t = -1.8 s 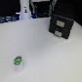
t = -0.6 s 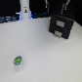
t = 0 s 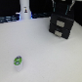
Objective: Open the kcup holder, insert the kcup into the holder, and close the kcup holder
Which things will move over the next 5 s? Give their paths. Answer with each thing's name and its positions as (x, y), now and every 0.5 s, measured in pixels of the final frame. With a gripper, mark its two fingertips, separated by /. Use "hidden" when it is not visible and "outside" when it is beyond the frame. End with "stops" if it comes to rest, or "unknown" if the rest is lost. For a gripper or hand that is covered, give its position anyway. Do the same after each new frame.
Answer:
black k-cup holder drawer with silver handle: (61, 22) (61, 22) (61, 22) (61, 22) (61, 22) (61, 22) (61, 23) (61, 25) (60, 28) (59, 30) (59, 32)
white robot gripper with teal fingertips: (54, 12)/(66, 14) (57, 14)/(67, 18) (57, 19)/(67, 23) (56, 23)/(66, 27) (56, 24)/(65, 28) (56, 25)/(65, 28) (56, 25)/(64, 28) (54, 30)/(63, 33) (52, 34)/(62, 38) (51, 38)/(61, 43) (50, 41)/(61, 47)

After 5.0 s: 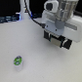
white robot gripper with teal fingertips: (50, 41)/(61, 47) (45, 41)/(58, 52) (37, 44)/(48, 58) (28, 46)/(35, 62) (21, 50)/(24, 67) (17, 54)/(17, 71) (17, 58)/(18, 74) (18, 59)/(18, 73) (18, 60)/(19, 72) (18, 61)/(19, 71) (18, 61)/(18, 69)

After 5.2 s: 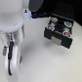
white k-cup with green lid: (18, 63) (19, 61) (26, 48) (36, 33) (47, 21) (57, 15) (63, 15) (65, 16) (64, 18) (64, 20) (63, 22)
white robot gripper with teal fingertips: (18, 61)/(18, 69) (19, 58)/(20, 67) (25, 42)/(26, 50) (34, 28)/(38, 35) (45, 17)/(51, 22) (53, 12)/(61, 15) (59, 12)/(67, 15) (61, 13)/(69, 16) (61, 15)/(68, 18) (60, 17)/(68, 20) (59, 19)/(66, 22)

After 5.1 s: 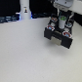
white k-cup with green lid: (62, 22) (63, 19) (62, 21) (61, 23) (62, 22) (62, 20) (61, 22) (61, 23) (61, 23) (60, 23) (60, 24)
white robot gripper with teal fingertips: (59, 20)/(66, 22) (59, 17)/(66, 20) (58, 18)/(66, 21) (58, 21)/(65, 24) (58, 20)/(66, 23) (59, 18)/(66, 21) (58, 20)/(65, 22) (58, 21)/(65, 24) (57, 21)/(64, 23) (57, 20)/(64, 23) (56, 22)/(64, 25)

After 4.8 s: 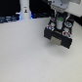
white k-cup with green lid: (60, 23) (60, 25) (59, 27) (59, 28) (59, 28) (59, 28) (59, 28) (59, 28) hidden hidden hidden
black k-cup holder drawer with silver handle: (59, 31) (59, 31) (59, 31) (59, 31) (59, 31) (59, 31) (59, 31) (59, 31) (59, 31) (59, 31) (60, 29)
white robot gripper with teal fingertips: (57, 21)/(64, 24) (56, 23)/(64, 26) (56, 25)/(64, 28) (55, 23)/(68, 26) (55, 20)/(69, 23) (52, 23)/(67, 26) (50, 29)/(66, 32) (50, 39)/(66, 44) (50, 44)/(65, 47) (49, 46)/(62, 45) (53, 44)/(64, 42)

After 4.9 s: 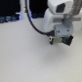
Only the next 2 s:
black k-cup holder drawer with silver handle: (60, 29) (60, 27) (61, 24) (61, 22) (61, 22)
white robot gripper with teal fingertips: (52, 45)/(63, 43) (57, 40)/(67, 38) (60, 35)/(68, 32) (61, 29)/(68, 26) (62, 27)/(68, 24)

